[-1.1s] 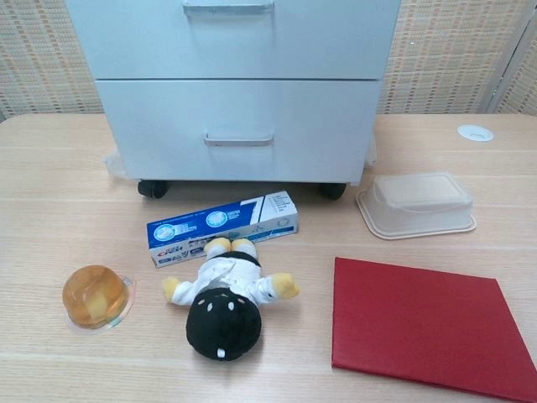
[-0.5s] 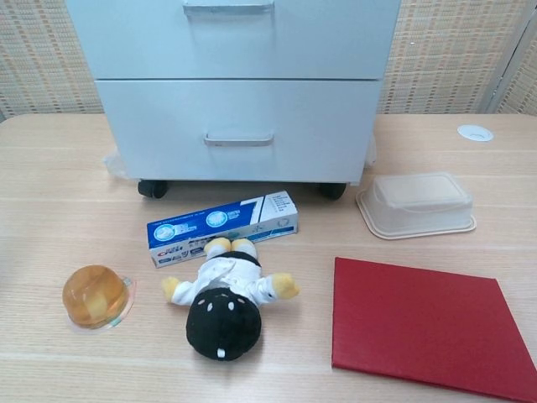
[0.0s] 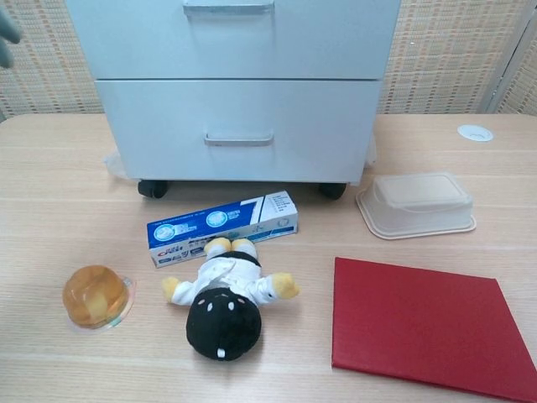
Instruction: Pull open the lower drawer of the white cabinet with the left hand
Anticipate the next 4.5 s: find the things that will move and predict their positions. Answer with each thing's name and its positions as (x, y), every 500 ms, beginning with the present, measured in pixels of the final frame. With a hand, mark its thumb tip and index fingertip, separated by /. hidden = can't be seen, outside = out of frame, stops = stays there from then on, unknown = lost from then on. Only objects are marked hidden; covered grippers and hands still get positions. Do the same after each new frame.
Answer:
white cabinet drawer with handle: (235, 39) (235, 39) (235, 39) (235, 39) (234, 41) (231, 45) (228, 51) (226, 56) stops
left robot hand: (8, 64)/(18, 38) (108, 25)/(105, 0) (180, 21)/(186, 0) (198, 30)/(213, 2) (196, 40)/(213, 8) (187, 43)/(208, 16) (179, 49)/(206, 24) (171, 54)/(203, 28) (129, 41)/(160, 27) (76, 25)/(97, 23)

